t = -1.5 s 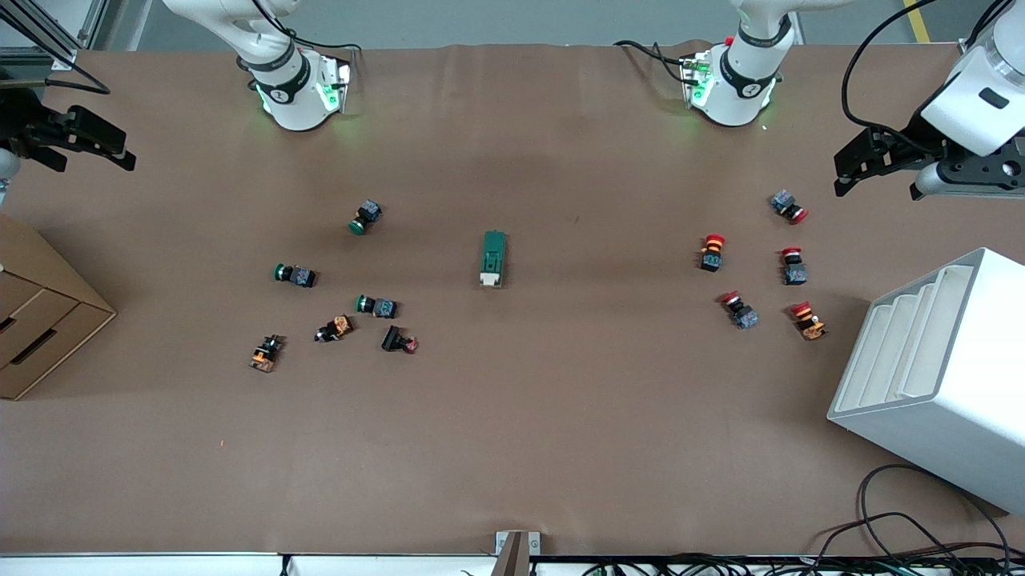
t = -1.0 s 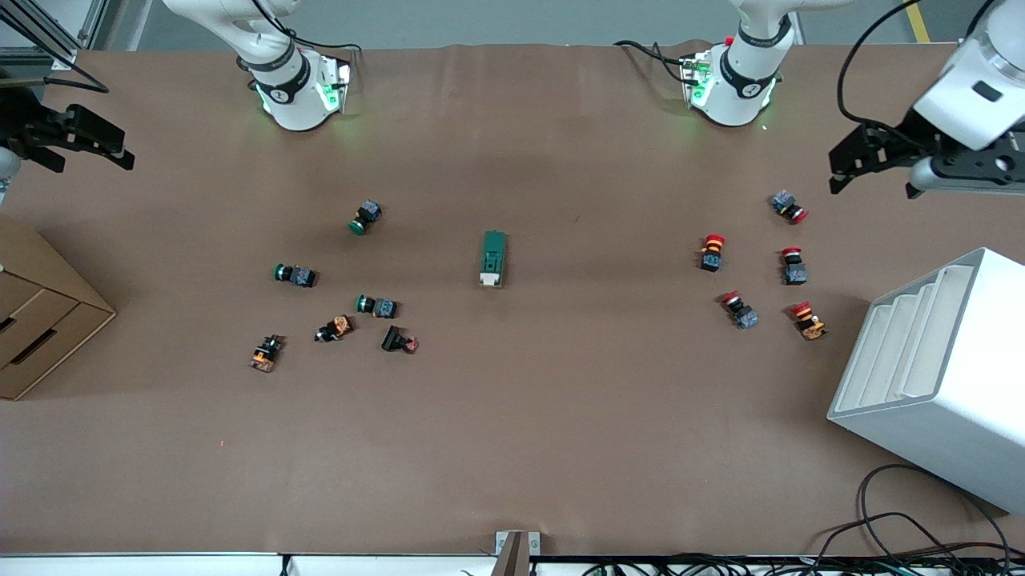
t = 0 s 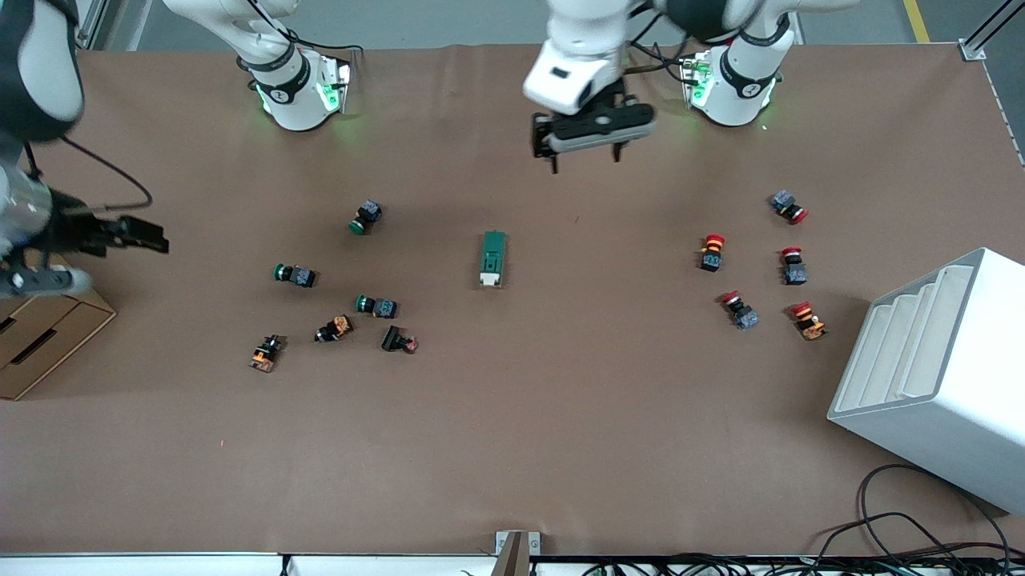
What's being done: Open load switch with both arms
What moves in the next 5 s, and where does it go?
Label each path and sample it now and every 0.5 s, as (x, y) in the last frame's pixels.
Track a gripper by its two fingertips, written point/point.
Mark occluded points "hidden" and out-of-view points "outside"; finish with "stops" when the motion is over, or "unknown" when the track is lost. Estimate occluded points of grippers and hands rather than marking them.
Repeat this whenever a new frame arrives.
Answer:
robot's left gripper: (555, 169)/(612, 158) (493, 187)/(540, 174) (472, 208)/(513, 196) (471, 220)/(510, 213) (477, 233)/(515, 229) stops
robot's right gripper: (108, 251)/(165, 247) (159, 274)/(212, 273) (287, 258)/(332, 280) (408, 252)/(432, 291) (468, 260)/(481, 300) (479, 245)/(493, 284) (476, 235)/(491, 273) (469, 222)/(485, 260) (469, 215)/(485, 254) (476, 206)/(493, 244) (474, 205)/(491, 241)

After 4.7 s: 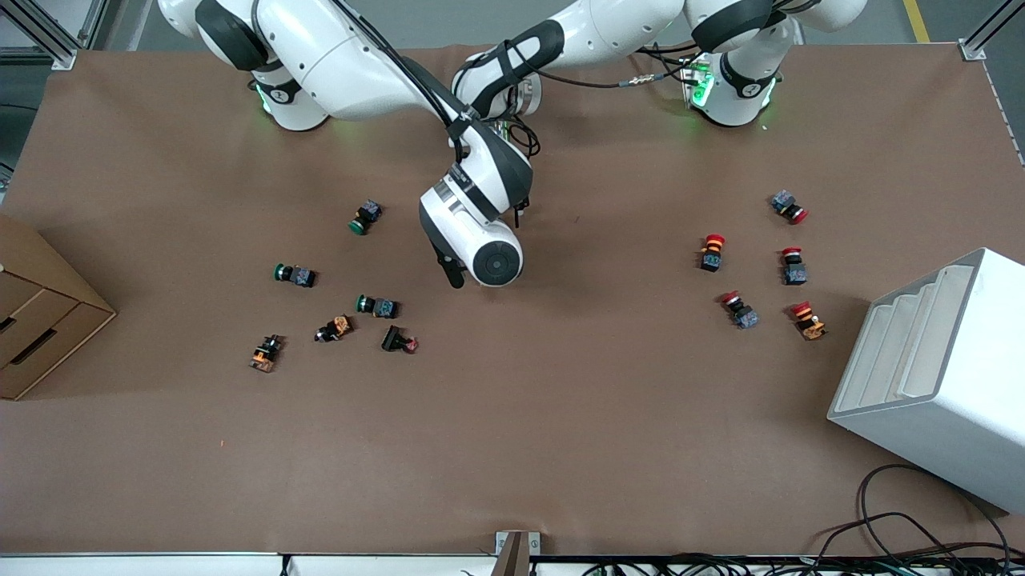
robot's left gripper: (478, 230)/(516, 227) (478, 230)/(516, 227) (477, 231)/(515, 228) (469, 231)/(508, 225) (456, 219)/(503, 207) (525, 231)/(582, 216) (686, 240)/(750, 226) (876, 196)/(948, 195) (884, 158)/(958, 164) (876, 142)/(950, 148) (888, 149)/(965, 151)
robot's right gripper: (474, 204)/(491, 241) (473, 206)/(490, 242) (414, 237)/(442, 271) (302, 275)/(348, 298) (166, 284)/(221, 290) (108, 275)/(170, 279) (92, 277)/(150, 278) (100, 261)/(160, 259) (95, 240)/(158, 241) (91, 209)/(155, 209) (74, 181)/(140, 181)

